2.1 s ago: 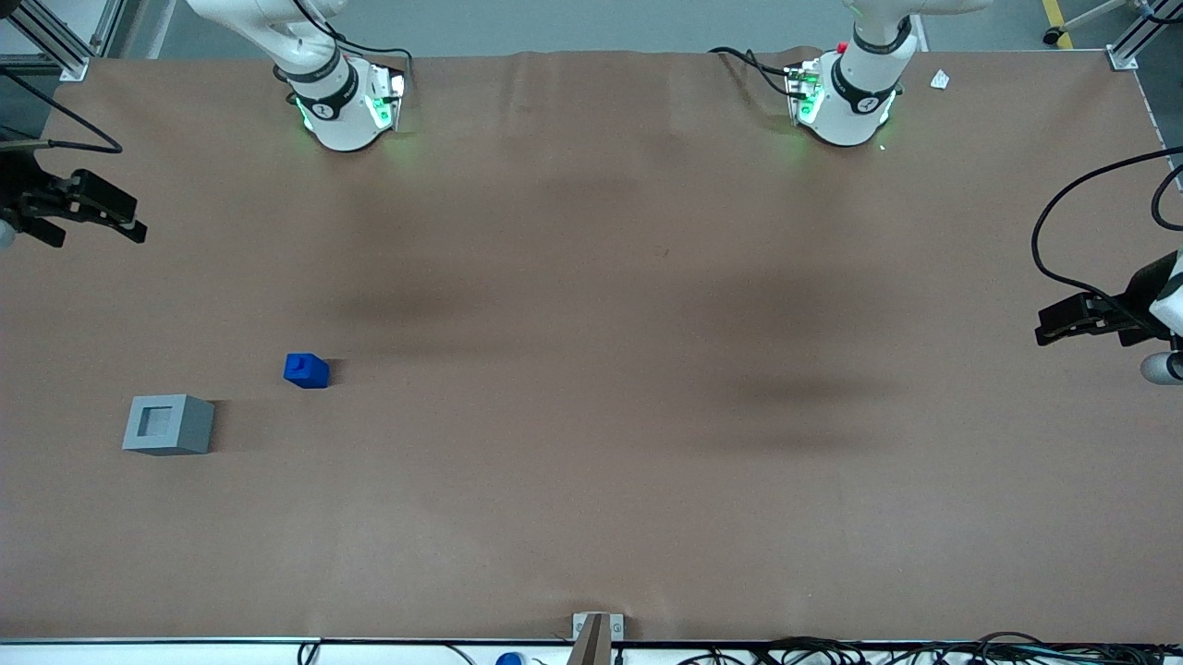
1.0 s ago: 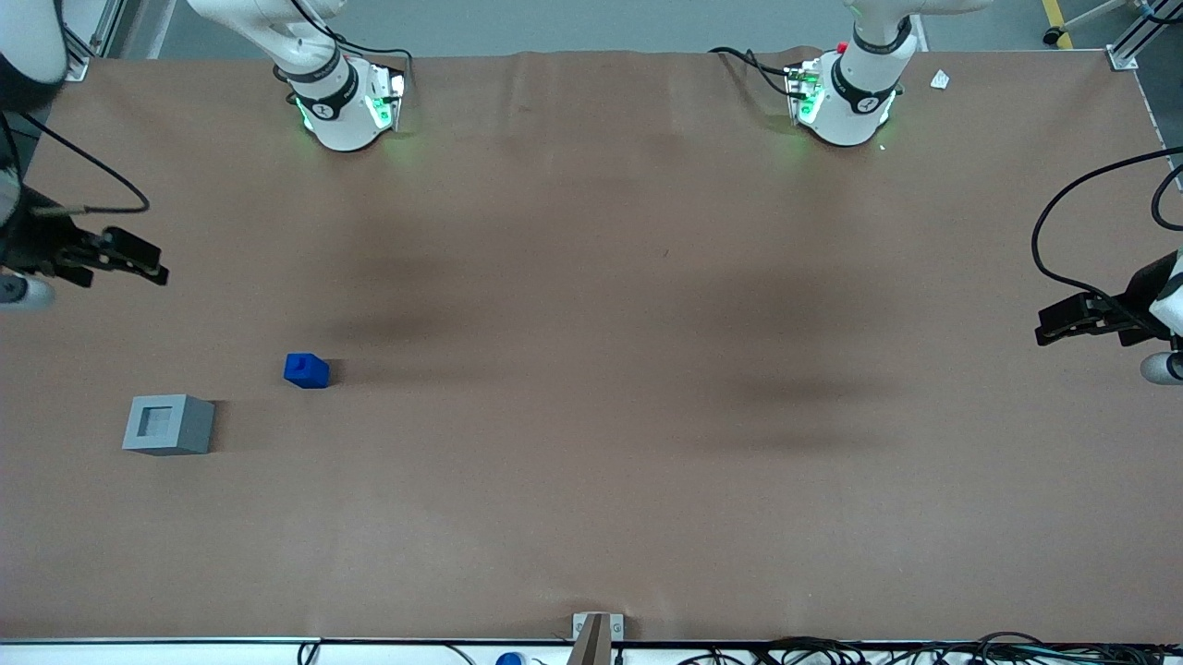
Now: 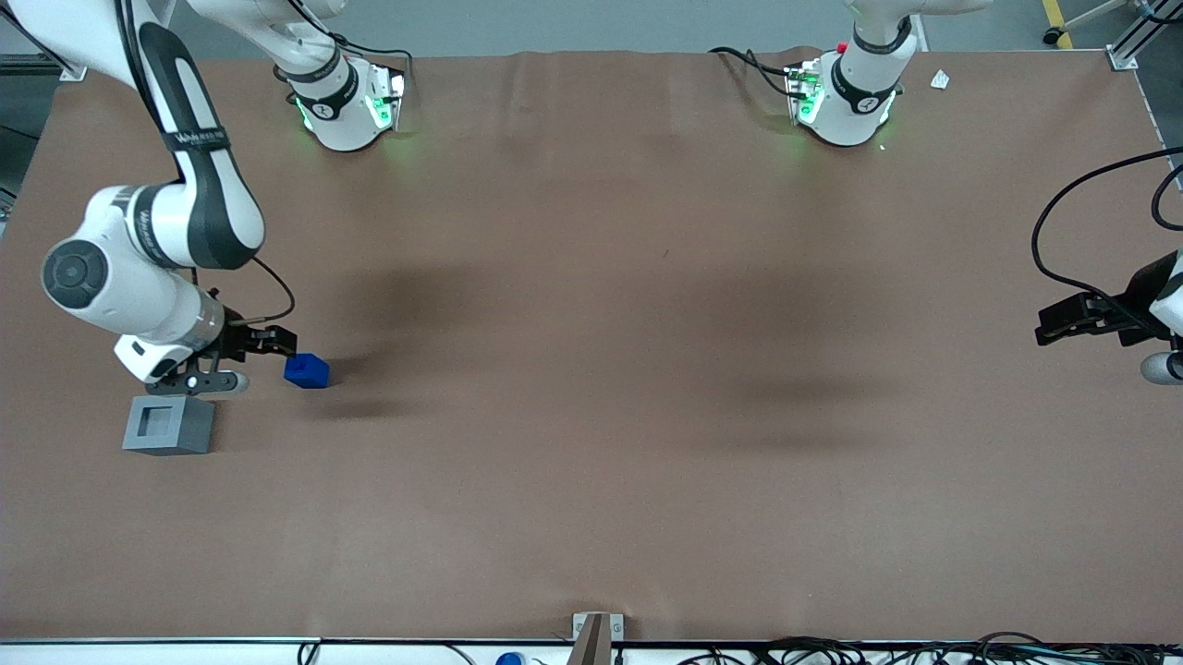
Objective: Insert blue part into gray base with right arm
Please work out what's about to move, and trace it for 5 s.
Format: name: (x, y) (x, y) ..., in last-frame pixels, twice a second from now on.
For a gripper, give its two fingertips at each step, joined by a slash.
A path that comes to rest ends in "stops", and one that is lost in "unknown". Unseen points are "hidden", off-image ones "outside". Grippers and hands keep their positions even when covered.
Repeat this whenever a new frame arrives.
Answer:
blue part: (307, 371) (307, 371) (291, 371) (270, 371) (227, 379) (171, 391) (129, 408) (124, 419) (130, 419) stops
left gripper: (296, 347)/(294, 357) (314, 358)/(312, 367) (303, 359)/(301, 369) (284, 357)/(282, 368) (241, 365)/(238, 376) (183, 378)/(180, 389) (140, 395)/(136, 406) (137, 407)/(133, 418) stops

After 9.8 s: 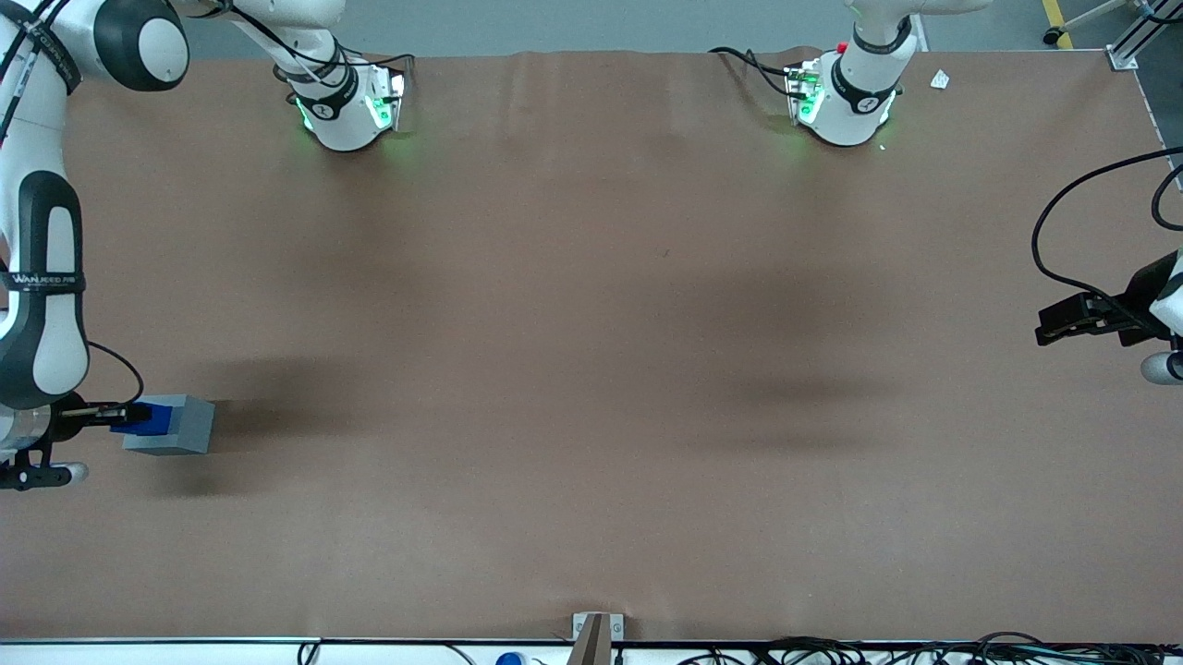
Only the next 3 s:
left gripper: (152, 408)/(150, 419) (156, 408)/(154, 419) (160, 404)/(157, 416) (140, 355)/(137, 368) (128, 302)/(124, 317) (159, 232)/(156, 247) (170, 194)/(166, 209)

